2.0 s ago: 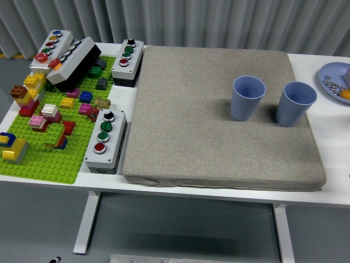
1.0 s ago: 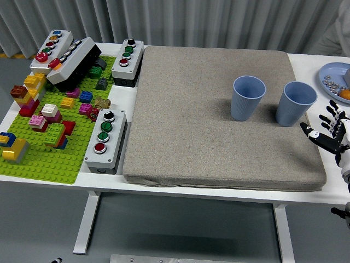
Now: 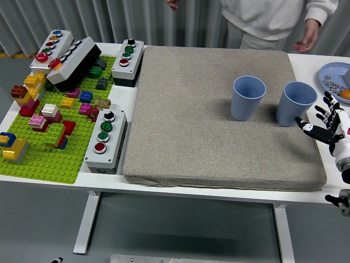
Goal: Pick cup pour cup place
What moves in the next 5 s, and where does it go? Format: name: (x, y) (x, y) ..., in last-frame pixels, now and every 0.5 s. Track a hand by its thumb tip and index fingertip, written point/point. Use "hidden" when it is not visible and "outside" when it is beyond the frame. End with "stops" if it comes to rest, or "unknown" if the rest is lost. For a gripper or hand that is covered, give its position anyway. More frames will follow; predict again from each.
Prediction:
blue plastic cup: (296, 103) (296, 103) (296, 103) (296, 103) (295, 103) (295, 103) (294, 101) (292, 96) (289, 84) (283, 75) (281, 72)
right robot hand: (296, 118)/(325, 93) (288, 112)/(316, 87) (284, 112)/(311, 85) (283, 108)/(310, 82) (281, 108)/(307, 83) (282, 107)/(304, 83) (281, 105)/(301, 82) (278, 102)/(297, 78) (275, 93)/(293, 65) (270, 88)/(286, 56) (268, 86)/(283, 52)
human hand on the left: (177, 2)/(176, 9) (149, 43)/(139, 45) (146, 44)/(136, 48) (145, 44)/(135, 48) (146, 40)/(139, 45) (150, 42)/(143, 45) (131, 38)/(126, 41) (115, 30)/(110, 32) (131, 24)/(125, 25) outside outside
human hand on the right: (297, 43)/(294, 48) (301, 54)/(295, 57) (296, 50)/(290, 55) (293, 45)/(285, 52) (281, 46)/(277, 51) (258, 48)/(263, 50) (239, 36)/(244, 39) (204, 1)/(208, 2) (205, 1)/(210, 3) outside outside

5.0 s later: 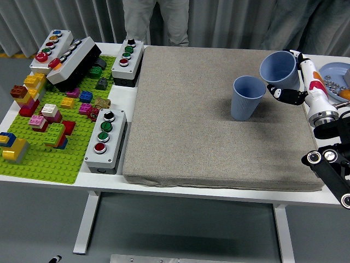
blue plastic cup: (281, 72) (277, 71) (277, 70) (278, 72) (278, 70) (279, 69) (280, 68) (280, 69) (278, 70) (276, 70) (273, 69)
right robot hand: (268, 86)/(283, 52) (266, 87)/(276, 50) (266, 86)/(273, 49) (267, 88)/(272, 51) (268, 87)/(271, 49) (269, 86)/(270, 48) (271, 85)/(272, 47) (270, 86)/(271, 48) (268, 87)/(268, 49) (266, 86)/(265, 48) (264, 86)/(261, 49)

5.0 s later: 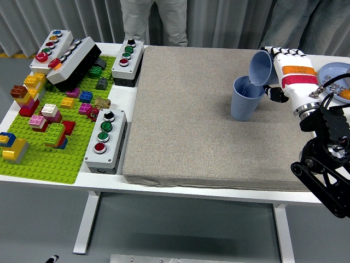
blue plastic cup: (273, 69) (275, 68) (273, 69) (272, 71) (273, 70) (273, 69) (276, 68) (275, 72) (275, 71) (273, 65) (279, 53)
right robot hand: (264, 86)/(261, 49) (266, 85)/(262, 48) (265, 87)/(259, 50) (265, 88)/(257, 52) (266, 88)/(258, 52) (266, 86)/(258, 51) (269, 85)/(259, 50) (269, 88)/(258, 55) (269, 87)/(258, 54) (265, 82)/(260, 45) (268, 69)/(276, 31)

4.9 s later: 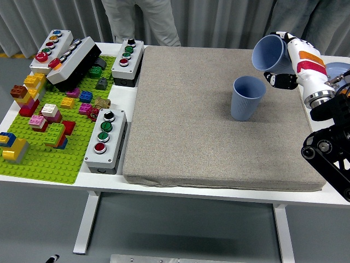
blue plastic cup: (276, 56) (294, 40) (301, 63) (302, 83) (301, 94) (299, 94) (297, 99) (295, 99) (295, 98) (293, 100) (293, 100)
right robot hand: (265, 73)/(271, 34) (278, 53)/(300, 18) (289, 67)/(313, 48) (290, 85)/(316, 71) (288, 95)/(312, 83) (287, 95)/(310, 82) (284, 101)/(305, 83) (282, 101)/(303, 82) (282, 101)/(304, 80) (279, 103)/(304, 80) (279, 104)/(303, 80)
human hand on the left: outside outside (148, 14)/(143, 15) (157, 28)/(153, 29) (199, 48)/(192, 51) (272, 54)/(264, 56) outside outside outside outside outside
human hand on the right: outside outside outside (237, 10)/(237, 15) (284, 32)/(287, 36) outside outside outside outside outside outside

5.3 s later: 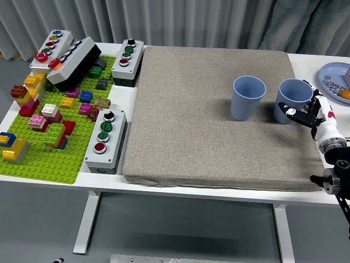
right robot hand: (279, 104)/(303, 81) (281, 102)/(306, 79) (287, 107)/(312, 83) (301, 93)/(328, 67) (316, 73)/(346, 46) outside outside outside outside outside outside

